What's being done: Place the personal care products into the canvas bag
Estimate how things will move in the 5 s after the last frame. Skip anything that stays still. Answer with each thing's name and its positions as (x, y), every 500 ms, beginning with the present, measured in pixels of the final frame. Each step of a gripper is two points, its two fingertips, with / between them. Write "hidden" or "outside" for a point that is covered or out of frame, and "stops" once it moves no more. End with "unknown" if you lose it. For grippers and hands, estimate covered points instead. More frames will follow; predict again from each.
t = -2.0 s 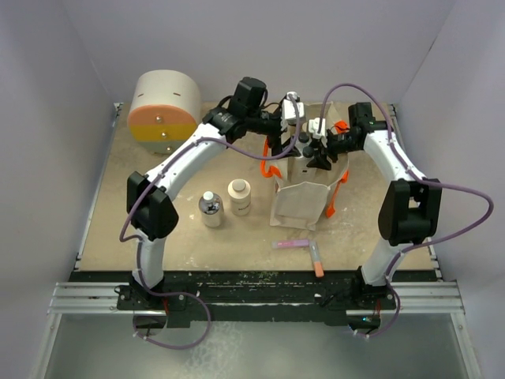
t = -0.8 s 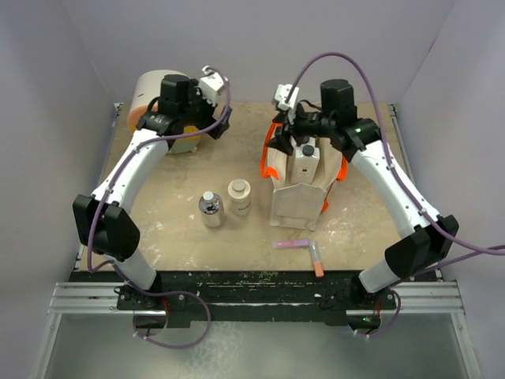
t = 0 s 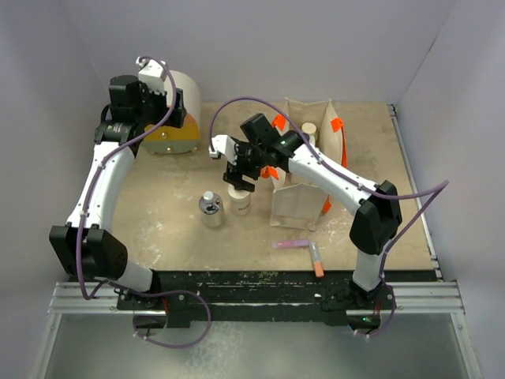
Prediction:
cream round bottle: (240, 197) (240, 197) (240, 197) (240, 197) (243, 193) (246, 171) (270, 152) (288, 152) (302, 164) (301, 174) (301, 179)
robot's left gripper: (157, 105)/(186, 111) (157, 104)/(185, 109) (159, 104)/(187, 109) (161, 103)/(188, 108) (165, 103)/(191, 109) (168, 103)/(194, 109) (182, 104)/(206, 111) (206, 103)/(229, 114) stops
robot's right gripper: (236, 188)/(238, 165) (237, 194)/(241, 173) (236, 194)/(241, 179) (237, 191)/(240, 181) (239, 189)/(242, 179) (239, 162)/(242, 150) (256, 139)/(261, 124) (296, 137)/(304, 124) (300, 153)/(306, 143) (298, 167)/(304, 157) (299, 171)/(304, 161)

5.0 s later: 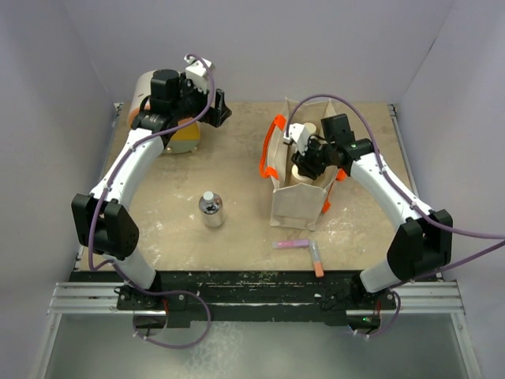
silver bottle with white cap: (211, 210) (211, 210) (211, 210) (211, 210) (211, 210) (211, 210) (211, 210) (213, 209) (228, 154) (257, 123) (286, 127)
robot's left gripper: (209, 100)/(231, 112) (213, 110)/(232, 127) (209, 134)/(223, 156) (207, 176)/(215, 202) (209, 188)/(215, 209) (211, 192)/(215, 205) (210, 196)/(213, 205) (212, 194)/(215, 202) (225, 137)/(230, 145) (255, 88)/(261, 95) (293, 98)/(299, 105)
robot's right gripper: (300, 171)/(304, 161) (300, 174)/(304, 164) (301, 177)/(308, 161) (299, 156)/(308, 137) (297, 151)/(308, 133) (298, 150)/(309, 133) (298, 150)/(309, 134) (299, 152)/(310, 136) (305, 157)/(316, 140) (308, 167)/(317, 148) (305, 192)/(311, 176)

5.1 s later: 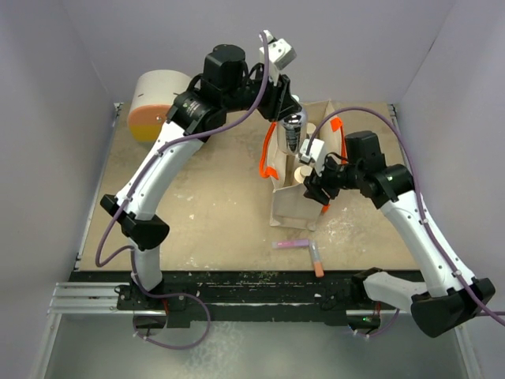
silver bottle with white cap: (291, 130) (300, 145) (302, 161) (298, 173) hidden hidden hidden hidden hidden hidden hidden
robot's left gripper: (295, 99)/(302, 106) (305, 114)/(310, 119) (313, 137)/(317, 143) (312, 156)/(315, 162) (310, 172)/(312, 179) (306, 182)/(306, 190) (306, 192)/(305, 199) (307, 196)/(306, 204) (307, 197)/(305, 208) (308, 188)/(305, 206) (297, 144)/(298, 165)
robot's right gripper: (304, 194)/(311, 177) (307, 188)/(307, 188) (310, 193)/(310, 193) (310, 193)/(310, 193) (310, 193)/(310, 192) (310, 192)/(310, 192) (310, 193)/(310, 193) (309, 193)/(310, 193) (308, 196)/(310, 190) (308, 204)/(314, 184) (317, 174)/(331, 151)

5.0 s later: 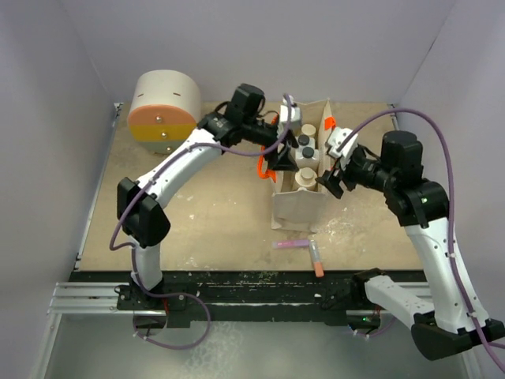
robot's left gripper: (299, 147)/(299, 169) (250, 91)/(264, 117) (198, 73)/(226, 93) (159, 100)/(191, 115) (144, 109)/(178, 124) (133, 119)/(168, 131) (132, 125)/(167, 137) stops
robot's right gripper: (316, 177)/(330, 153) (332, 133)/(361, 115) (340, 117)/(375, 107) (349, 114)/(386, 104) (362, 126)/(401, 120) (378, 133)/(419, 128) (384, 137)/(427, 133) (384, 137)/(427, 133) (381, 137)/(424, 132) (380, 138)/(422, 133) (377, 140)/(419, 134)

